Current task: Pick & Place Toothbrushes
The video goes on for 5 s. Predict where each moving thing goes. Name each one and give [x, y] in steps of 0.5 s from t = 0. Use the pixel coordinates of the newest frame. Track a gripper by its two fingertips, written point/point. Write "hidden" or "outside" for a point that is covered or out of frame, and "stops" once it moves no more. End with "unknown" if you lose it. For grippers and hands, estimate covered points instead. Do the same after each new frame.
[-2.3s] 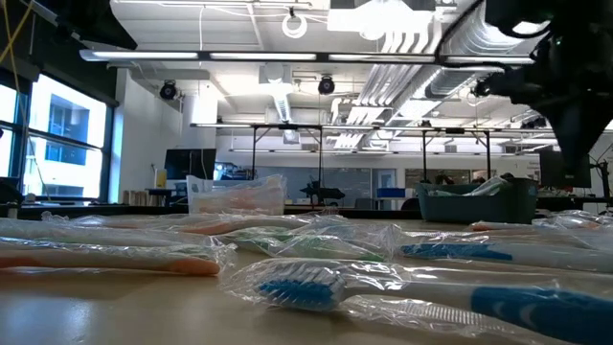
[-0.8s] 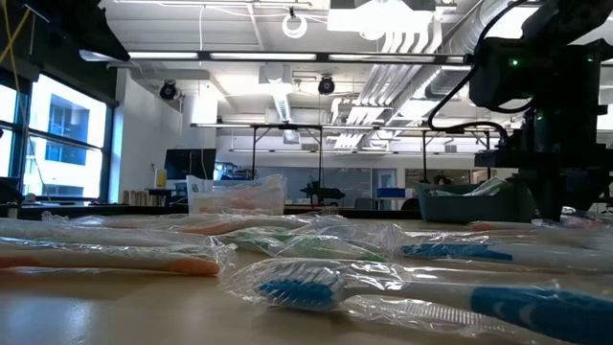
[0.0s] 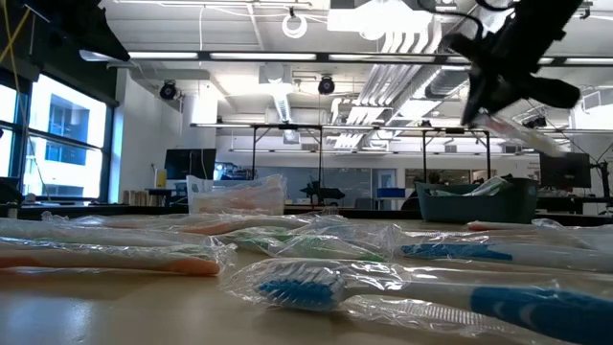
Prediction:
wrapped orange and white toothbrush: [518, 134] [464, 100] [409, 66] [394, 66] [391, 70] [376, 69] [353, 75] [347, 78] stops
robot's left gripper: [130, 60]/[130, 60] [134, 54]/[134, 54] [161, 78]/[161, 78] [196, 92]/[196, 92] [230, 89]/[230, 89] [246, 88]/[246, 88] [254, 85]/[254, 85] [295, 91]/[295, 91] [324, 99]/[325, 96] [326, 96]/[329, 85] [334, 101]/[337, 91]
robot's right gripper: [466, 127]/[468, 128] [407, 46]/[408, 47] [391, 30]/[392, 32] [384, 39]/[384, 41] [384, 46]/[384, 47] [373, 43]/[374, 45] [347, 49]/[347, 51] [341, 51]/[341, 53] [340, 52]/[340, 54] [336, 50]/[336, 52] [335, 47]/[335, 48]

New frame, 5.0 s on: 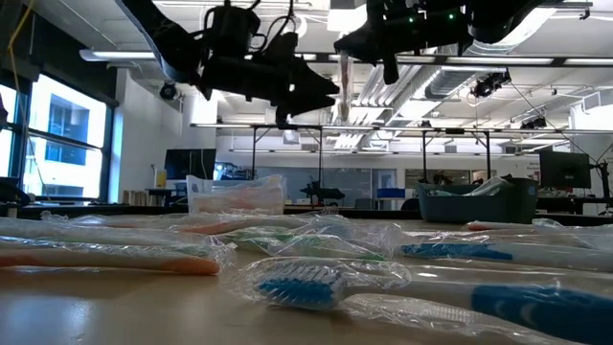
wrapped orange and white toothbrush: [344, 79] [343, 79] [343, 79] [343, 78] [343, 78] [339, 80] [319, 89] [288, 95] [267, 113] [252, 138] [242, 159]
robot's left gripper: [334, 101]/[337, 91] [352, 100]/[355, 88] [353, 98]/[355, 91] [354, 95]/[354, 94] [353, 95]/[354, 94] [351, 98]/[351, 97] [327, 108]/[327, 107] [285, 115]/[285, 115] [255, 142]/[255, 141] [237, 155]/[237, 155] [229, 181]/[229, 181]
robot's right gripper: [335, 47]/[335, 48] [332, 43]/[332, 45] [332, 43]/[332, 45] [332, 43]/[332, 45] [331, 41]/[333, 47] [340, 15]/[341, 33] outside/[386, 14] [393, 25]/[399, 37] stops

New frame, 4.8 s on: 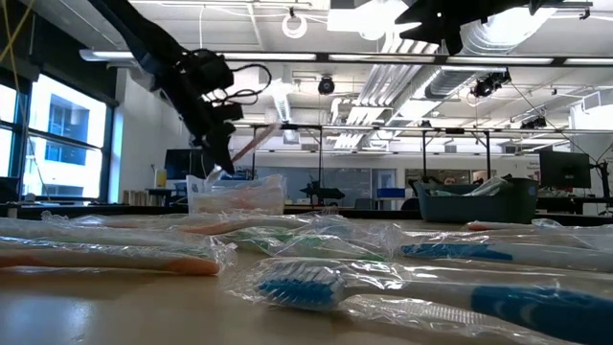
wrapped orange and white toothbrush: [243, 153] [239, 167] [244, 179] [246, 184] stops
robot's left gripper: [232, 170]/[232, 170] [229, 185]/[229, 185] [224, 184]/[229, 185] [244, 150]/[248, 150] [257, 134]/[257, 133] [248, 118]/[248, 118] [230, 82]/[230, 82] [209, 40]/[209, 40] stops
robot's right gripper: [393, 24]/[399, 36] [393, 24]/[399, 36] [393, 24]/[399, 36] [393, 25]/[399, 37] [393, 26]/[399, 38] [393, 25]/[399, 36] [393, 26]/[399, 38] [394, 31]/[400, 43] [396, 35]/[400, 53] [425, 79]/[436, 97] [446, 140]/[464, 150]

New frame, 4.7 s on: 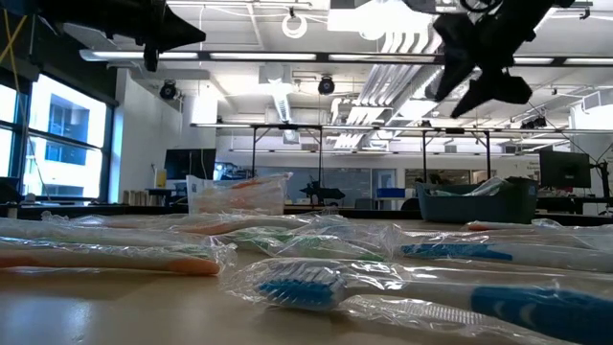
wrapped pink and white toothbrush: [515, 227] [515, 227] [515, 227] [515, 227] [515, 227] [513, 227] [512, 226] [487, 205] [446, 169] [387, 123] [355, 87]
robot's left gripper: [206, 36]/[206, 36] [206, 36]/[206, 36] [206, 36]/[206, 36] [206, 36]/[206, 36] [205, 45]/[205, 45] [205, 45]/[205, 45] [205, 45]/[205, 45] [205, 45]/[205, 45] [205, 45]/[205, 45] [205, 46]/[205, 46] [241, 54]/[241, 54]
robot's right gripper: [438, 104]/[452, 117] [452, 165]/[470, 172] [490, 211]/[508, 209] [489, 216]/[506, 213] [481, 217]/[496, 213] [489, 237]/[498, 232] [490, 236]/[492, 236] [480, 221]/[480, 221] [408, 152]/[409, 153] [361, 97]/[361, 98] [352, 53]/[352, 54]

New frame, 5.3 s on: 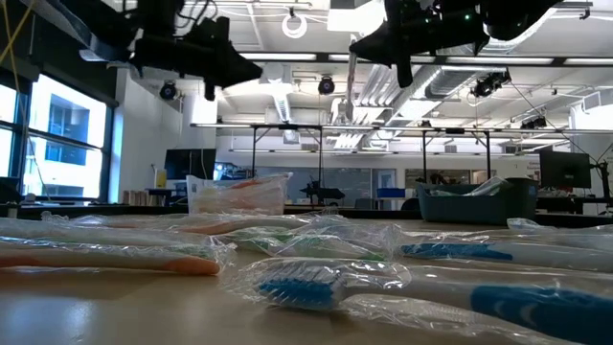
wrapped pink and white toothbrush: [351, 80] [327, 79] [311, 80] [309, 80] [309, 83] [310, 84] [310, 84] [303, 87] [283, 93] [253, 116] [237, 154]
robot's left gripper: [261, 73]/[262, 70] [280, 73]/[280, 65] [290, 81]/[292, 75] [298, 86]/[300, 78] [305, 94]/[308, 86] [317, 95]/[320, 87] [317, 94]/[318, 92] [317, 94]/[318, 92] [290, 92]/[291, 91] [249, 123]/[250, 123] [238, 158]/[239, 158]
robot's right gripper: [350, 50]/[350, 51] [330, 50]/[330, 51] [316, 47]/[317, 48] [313, 46]/[314, 47] [313, 49]/[313, 50] [313, 50]/[313, 51] [313, 51]/[313, 51] [313, 32]/[315, 47] outside/[356, 16] [358, 9]/[360, 29] [358, 11]/[361, 30]

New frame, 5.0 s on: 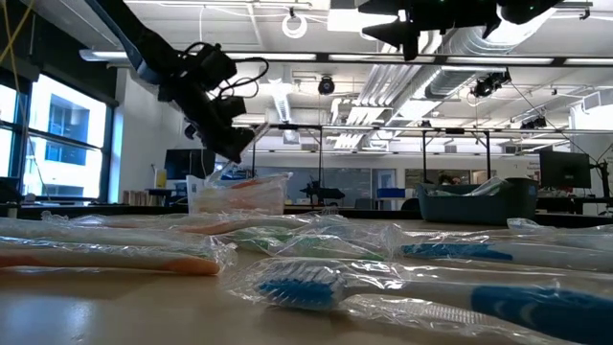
wrapped pink and white toothbrush: [237, 154] [239, 166] [241, 184] [245, 182] stops
robot's left gripper: [238, 158]/[239, 158] [236, 174]/[238, 175] [236, 177]/[243, 180] [241, 167]/[249, 167] [247, 119]/[255, 116] [254, 100]/[261, 96] [258, 99]/[264, 94] [258, 99]/[263, 94] [258, 99]/[263, 94] [257, 100]/[263, 95] [254, 107]/[259, 102]
robot's right gripper: [358, 11]/[361, 30] [358, 11]/[361, 30] [358, 11]/[361, 30] [358, 11]/[361, 30] [358, 12]/[361, 32] [365, 64]/[374, 88] [404, 93]/[423, 120] [471, 131]/[507, 145] [503, 182]/[546, 185] [506, 232]/[550, 229] [509, 240]/[527, 238]

